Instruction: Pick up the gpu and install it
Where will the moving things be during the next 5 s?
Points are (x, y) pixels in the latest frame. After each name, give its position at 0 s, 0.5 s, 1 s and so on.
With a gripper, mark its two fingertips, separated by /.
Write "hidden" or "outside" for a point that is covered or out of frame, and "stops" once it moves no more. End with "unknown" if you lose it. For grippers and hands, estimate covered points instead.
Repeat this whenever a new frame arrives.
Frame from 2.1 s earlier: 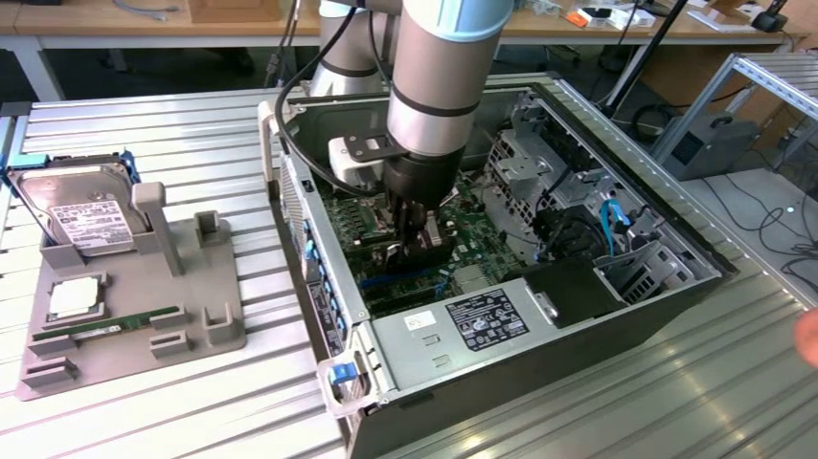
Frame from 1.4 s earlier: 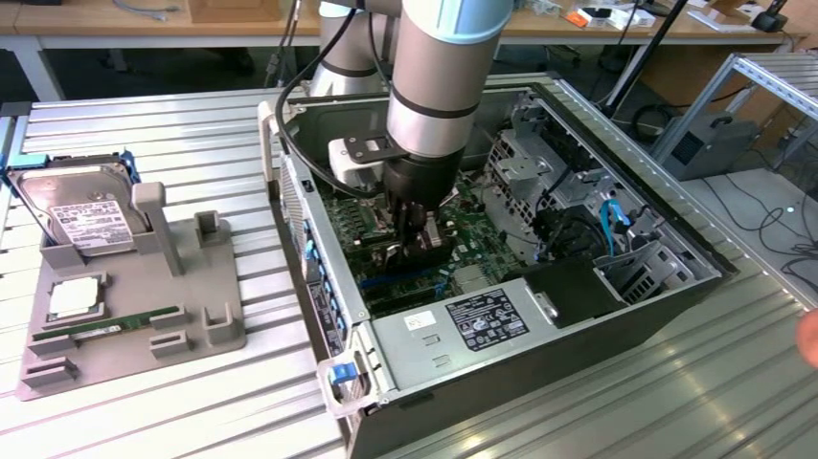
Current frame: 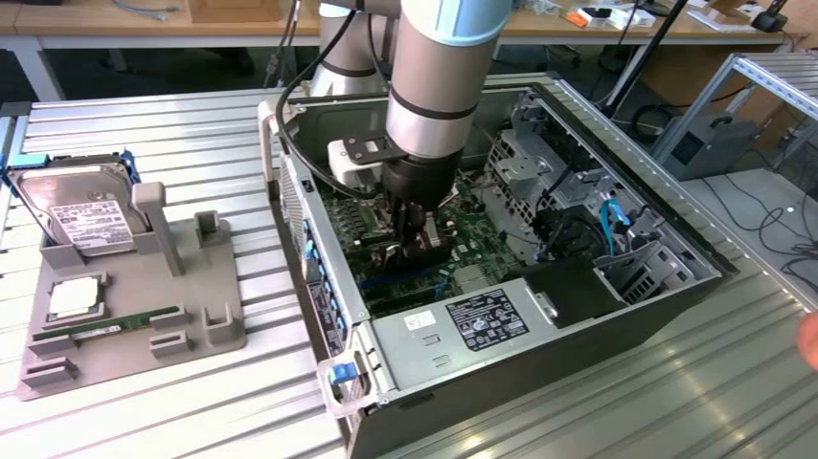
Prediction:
gripper: (397, 249)/(402, 260) (397, 249)/(402, 260) (397, 249)/(402, 260) (397, 250)/(402, 261) (397, 250)/(402, 261) (395, 245)/(404, 266) (396, 230)/(407, 253) (402, 220)/(404, 224) (416, 214)/(416, 214) (433, 212)/(434, 212) (456, 209)/(456, 209)

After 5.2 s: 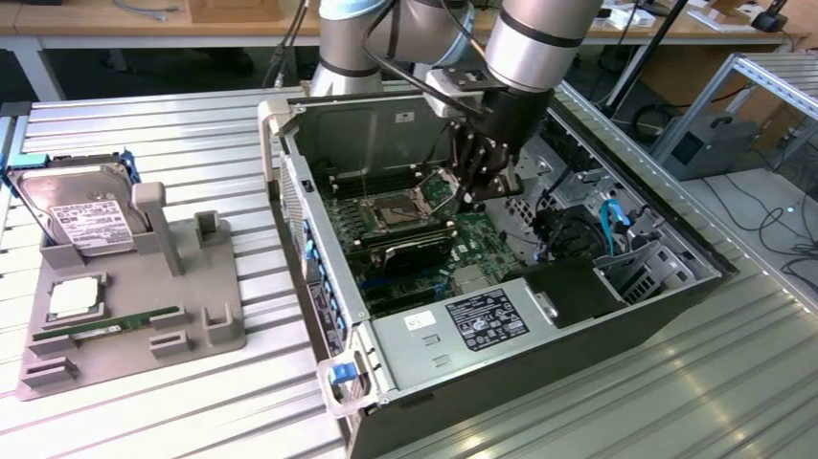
gripper: (460, 208)/(460, 208) (440, 217)/(440, 217) (412, 229)/(413, 230) (383, 244)/(383, 244) (379, 248)/(379, 248) (379, 249)/(379, 250) (379, 250)/(379, 251) (379, 250)/(379, 250) (380, 241)/(380, 241) (367, 240)/(368, 240) (362, 244)/(362, 245)

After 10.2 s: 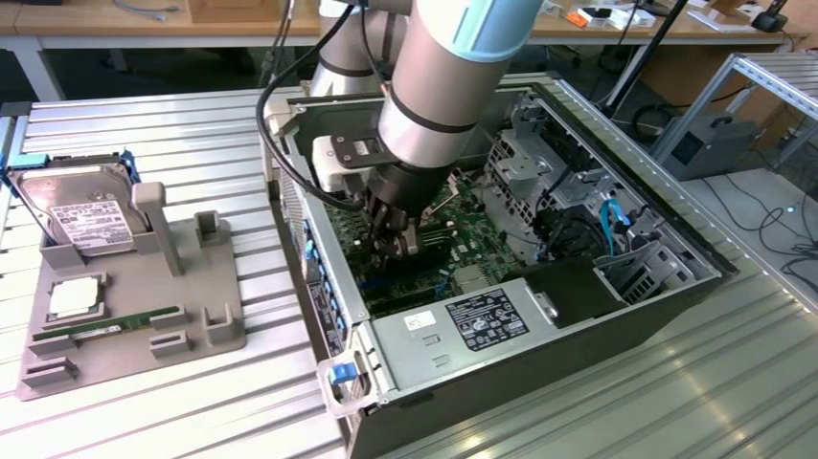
gripper: (373, 251)/(374, 252) (371, 253)/(372, 254) (367, 254)/(367, 254) (369, 244)/(369, 245) (365, 241)/(365, 241) (352, 244)/(352, 244) (341, 246)/(341, 246) (328, 249)/(329, 249) (336, 249)/(336, 249) (333, 243)/(334, 243) (331, 236)/(331, 236)

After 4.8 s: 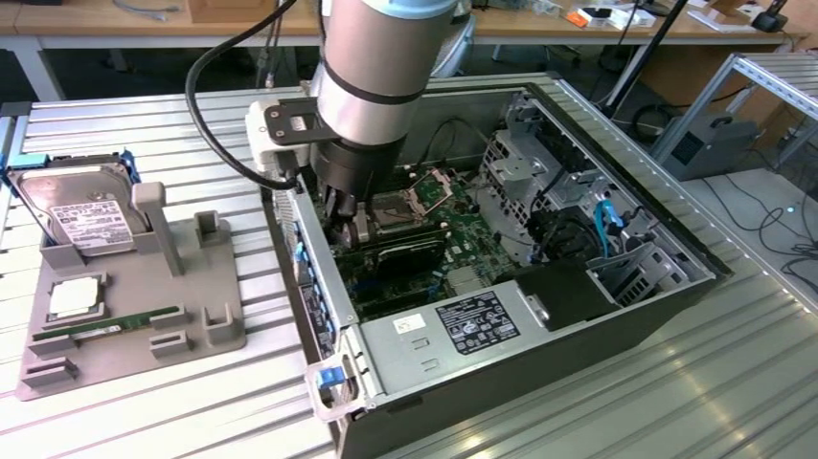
gripper: (332, 239)/(332, 239) (329, 233)/(329, 233) (322, 234)/(323, 234) (322, 238)/(322, 239) (323, 239)/(324, 240) (340, 235)/(340, 236) (346, 239)/(346, 240) (348, 245)/(348, 245) (351, 248)/(352, 249) stops

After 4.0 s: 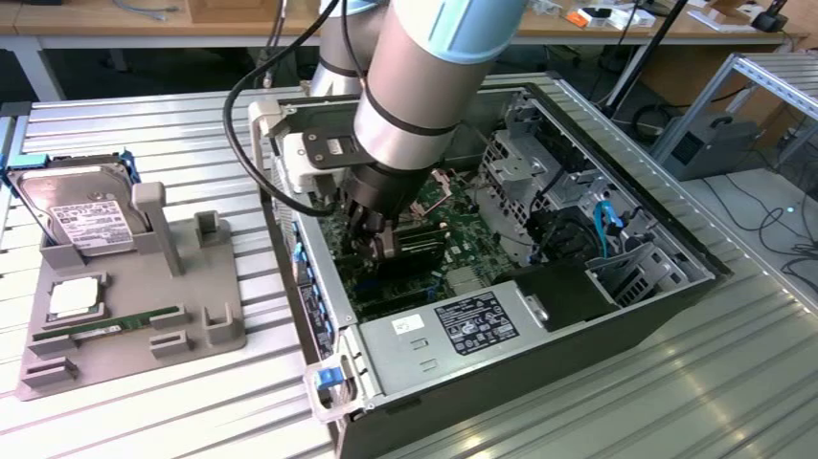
gripper: (351, 248)/(352, 249) (353, 251)/(353, 251) (355, 253)/(355, 253) (357, 255)/(357, 256) (360, 263)/(360, 264) (361, 263)/(361, 264) (367, 257)/(368, 258) (364, 249)/(364, 249) (361, 248)/(361, 248) (359, 252)/(359, 252) (353, 254)/(353, 254)

